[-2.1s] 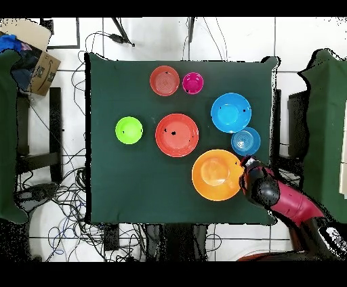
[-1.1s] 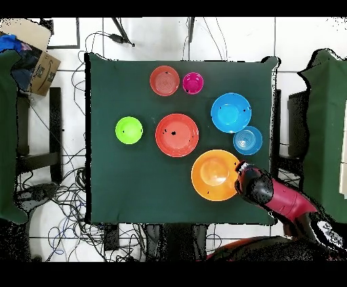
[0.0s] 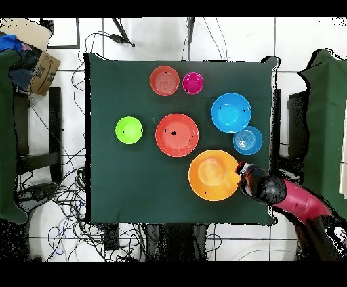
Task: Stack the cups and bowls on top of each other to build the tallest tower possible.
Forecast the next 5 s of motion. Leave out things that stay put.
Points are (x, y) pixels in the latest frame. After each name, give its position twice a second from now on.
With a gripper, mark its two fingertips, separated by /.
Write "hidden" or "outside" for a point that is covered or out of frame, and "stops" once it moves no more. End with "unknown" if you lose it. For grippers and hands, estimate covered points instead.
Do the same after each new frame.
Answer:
yellow cup: hidden hidden hidden hidden hidden hidden (264, 147) (268, 132) (260, 116) (250, 102) (235, 76)
gripper: (239, 164)/(247, 169) (238, 166)/(238, 166) (240, 165)/(240, 165) (246, 162)/(246, 162) (249, 157)/(249, 157) (251, 146)/(251, 146) (261, 134)/(261, 134) (259, 119)/(259, 119) (249, 104)/(249, 104) (235, 88)/(235, 88) (215, 66)/(215, 66)

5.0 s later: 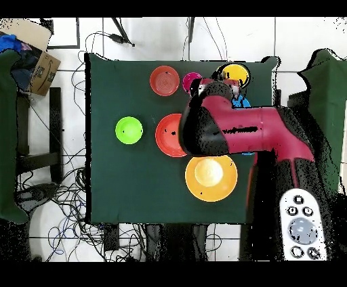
yellow cup: (235, 76) (215, 55) (218, 50) (223, 50) (223, 51) (223, 55) (218, 55) (211, 55) (204, 56) (204, 58) (204, 62)
gripper: (220, 70)/(220, 70) (201, 52)/(201, 52) (208, 44)/(208, 44) (213, 44)/(213, 44) (211, 46)/(211, 46) (211, 48)/(211, 48) (206, 49)/(206, 49) (199, 48)/(199, 48) (191, 49)/(191, 49) (193, 50)/(193, 50) (194, 55)/(194, 55)

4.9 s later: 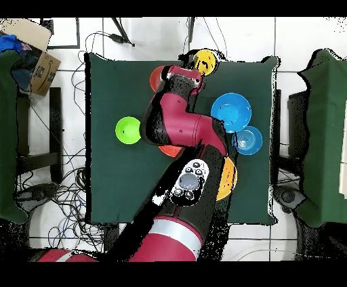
yellow cup: (204, 62) (202, 63) (201, 64) (202, 66) (203, 65) (203, 62) (199, 63) (195, 66) (195, 71) (196, 75) (194, 77)
gripper: (194, 54)/(194, 54) (192, 55)/(192, 55) (191, 57)/(191, 57) (192, 58)/(192, 58) (193, 57)/(193, 57) (193, 53)/(193, 53) (188, 54)/(188, 54) (186, 58)/(186, 58) (186, 64)/(186, 64) (187, 67)/(187, 67) (184, 70)/(184, 70)

